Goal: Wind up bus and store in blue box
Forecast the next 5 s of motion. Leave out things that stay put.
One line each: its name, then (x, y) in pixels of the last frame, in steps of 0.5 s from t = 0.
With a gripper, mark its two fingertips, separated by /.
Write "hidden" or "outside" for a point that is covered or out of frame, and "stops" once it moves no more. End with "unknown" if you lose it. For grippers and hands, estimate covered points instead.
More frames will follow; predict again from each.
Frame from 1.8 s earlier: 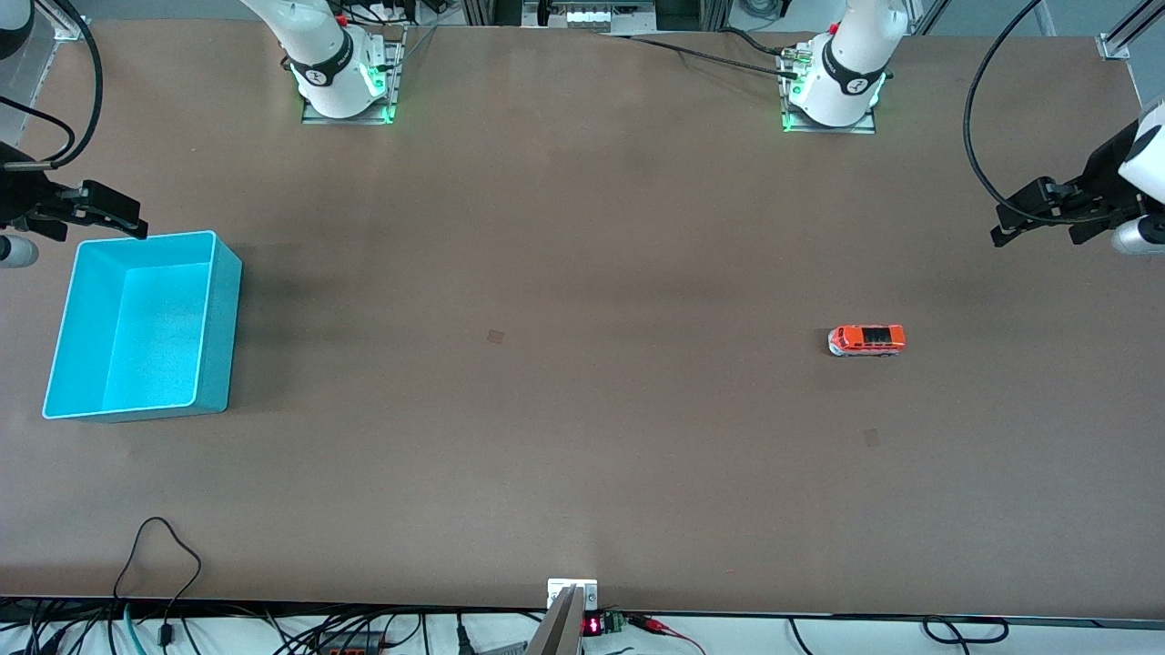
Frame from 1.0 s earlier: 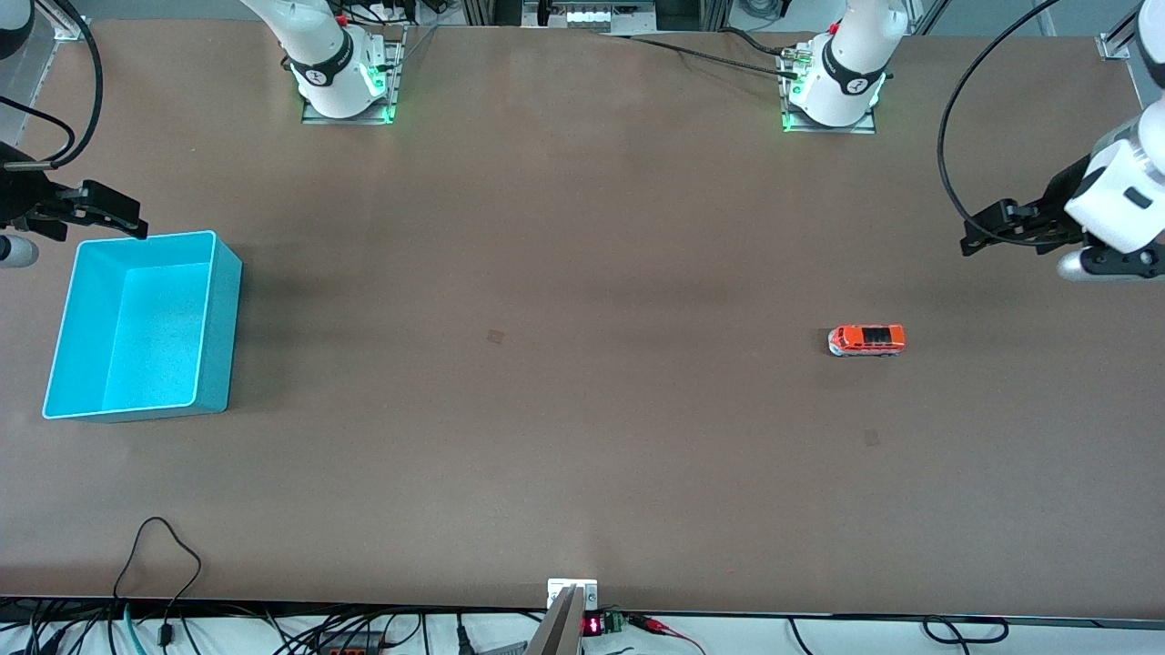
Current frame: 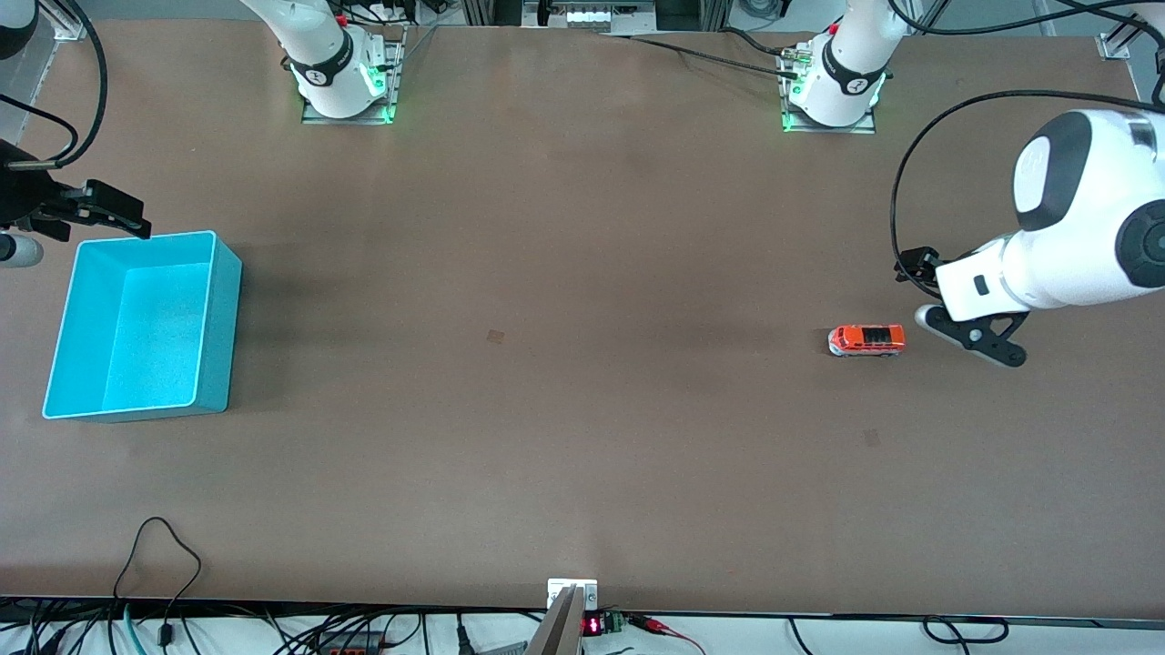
orange toy bus: (867, 340) (867, 340) (867, 340) (867, 340) (867, 340) (867, 340) (866, 340) (865, 339) (871, 337) (897, 337) (936, 337)
robot's left gripper: (902, 275)/(956, 301) (907, 294)/(933, 345) (892, 310)/(903, 359) (880, 312)/(890, 360) (871, 311)/(880, 357) (862, 307)/(869, 352) (859, 312)/(867, 354) (859, 324)/(864, 349) (861, 324)/(866, 349) (892, 325)/(898, 349) (935, 325)/(940, 349)
robot's right gripper: (72, 234)/(144, 232) (77, 235)/(150, 232) (79, 235)/(152, 232) (114, 239)/(182, 235) stops

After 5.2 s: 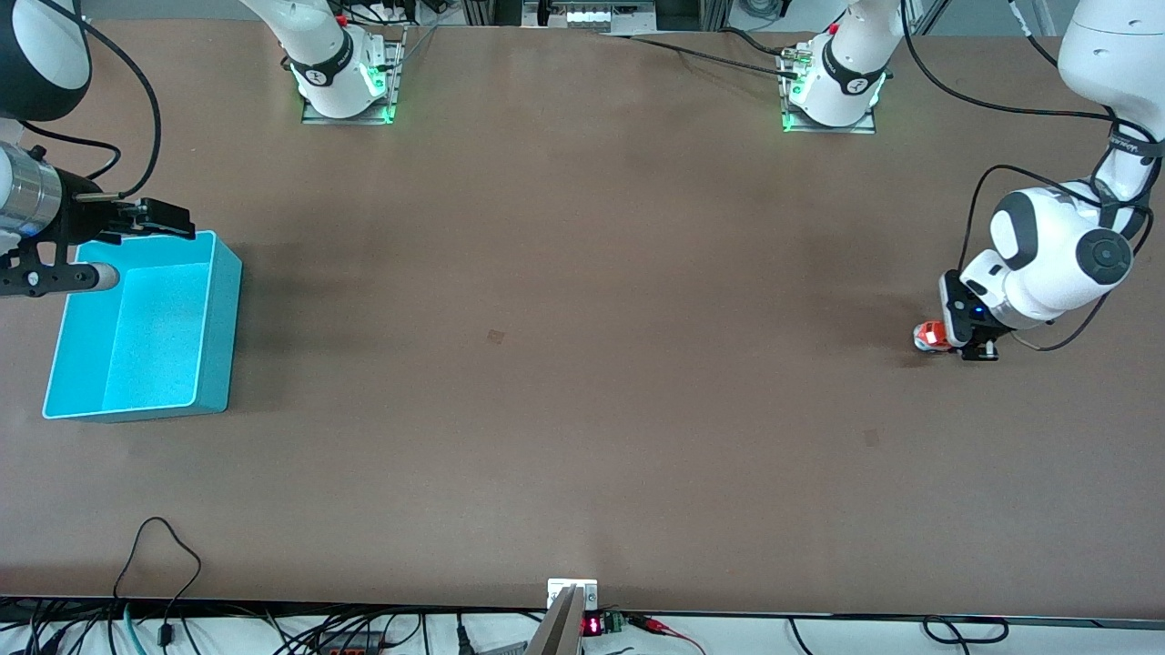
orange toy bus: (950, 337) (953, 335) (902, 333) (772, 331) (596, 329) (369, 328) (278, 326) stops
robot's left gripper: (950, 325)/(954, 350) (950, 306)/(955, 349) (967, 292)/(971, 339) (976, 296)/(976, 347) (936, 303)/(945, 356) (912, 320)/(935, 373) (916, 332)/(952, 382) (948, 355)/(1011, 388) (985, 352)/(1057, 366) (989, 335)/(1060, 337) (1011, 302)/(1081, 296)
robot's right gripper: (122, 237)/(189, 232) (122, 237)/(189, 232) (122, 237)/(189, 232) (122, 237)/(189, 232) (122, 237)/(189, 232) (123, 237)/(189, 232) (123, 237)/(189, 232) (124, 238)/(190, 232) (142, 237)/(205, 229) (165, 250)/(224, 239) (198, 252)/(250, 228)

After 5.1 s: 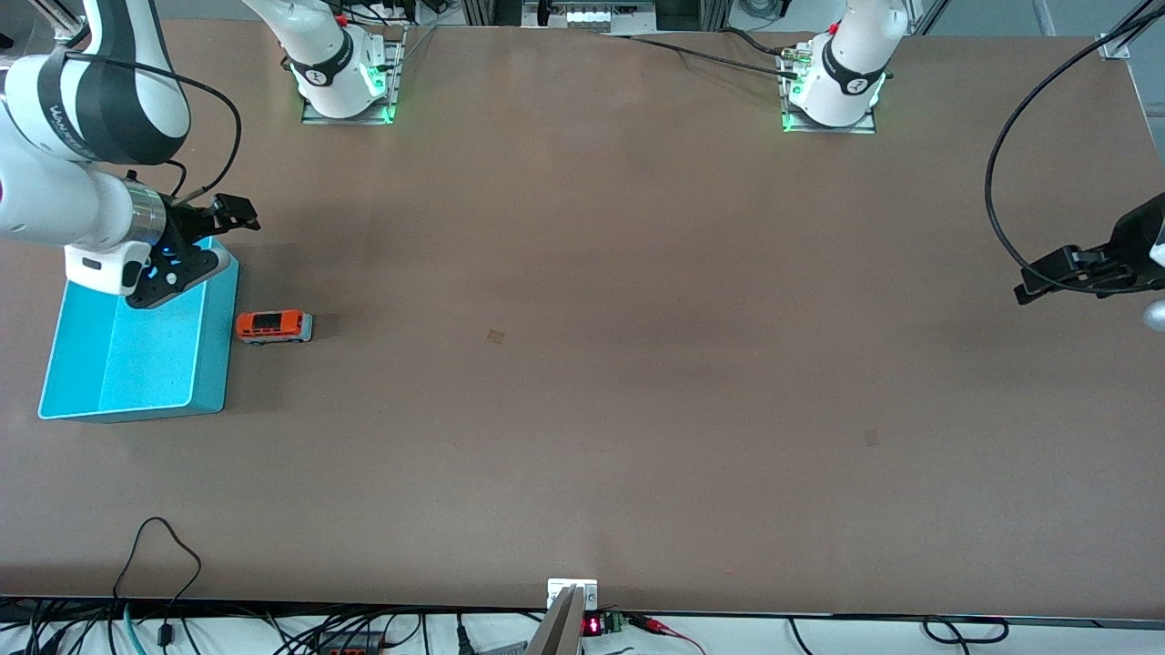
orange toy bus: (275, 326) (275, 326) (275, 326) (275, 326) (275, 326) (275, 326) (275, 326) (275, 329) (278, 333) (261, 327) (221, 312)
robot's left gripper: (1020, 297)/(1090, 292) (1012, 284)/(1082, 280) (1006, 279)/(1076, 275) (1006, 278)/(1076, 275) (1017, 279)/(1088, 275) (1010, 274)/(1081, 273) (997, 266)/(1068, 267) (999, 265)/(1071, 266) (1000, 265)/(1072, 265) (995, 258)/(1066, 256) (995, 252)/(1067, 253)
robot's right gripper: (202, 252)/(252, 225) (213, 270)/(248, 229) (230, 297)/(250, 249) (239, 327)/(252, 279) (250, 338)/(260, 291) (264, 336)/(271, 290) (266, 344)/(274, 300) (277, 342)/(280, 318) (272, 349)/(282, 325) (259, 335)/(283, 316) (203, 318)/(234, 305)

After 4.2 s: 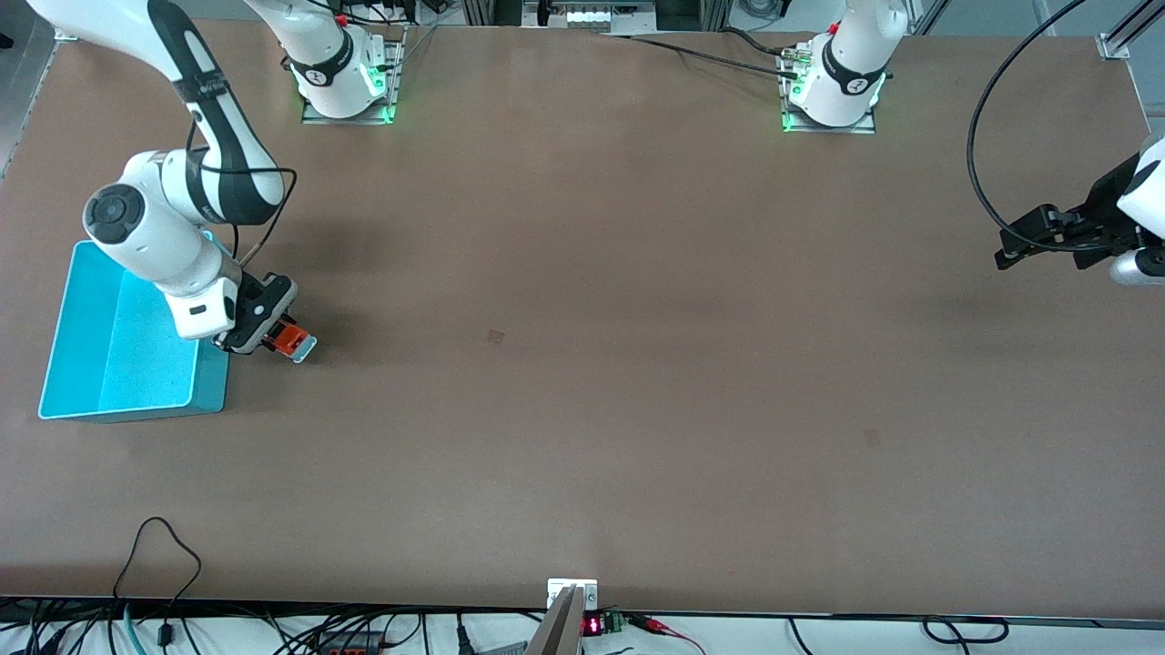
orange toy bus: (282, 335) (242, 320) (201, 305) (163, 295) (147, 308) (149, 309) (155, 311) stops
robot's left gripper: (1001, 262)/(1073, 262) (995, 253)/(1067, 252) (994, 250)/(1066, 252) (990, 240)/(1061, 242) stops
robot's right gripper: (269, 346)/(287, 324) (236, 324)/(265, 308) (173, 313)/(205, 302) (146, 301)/(177, 299) (131, 314)/(160, 313) (134, 317)/(162, 316) (131, 316)/(165, 314) (86, 322)/(142, 318) (37, 313)/(106, 302) (75, 249)/(147, 238) (101, 242)/(174, 233)

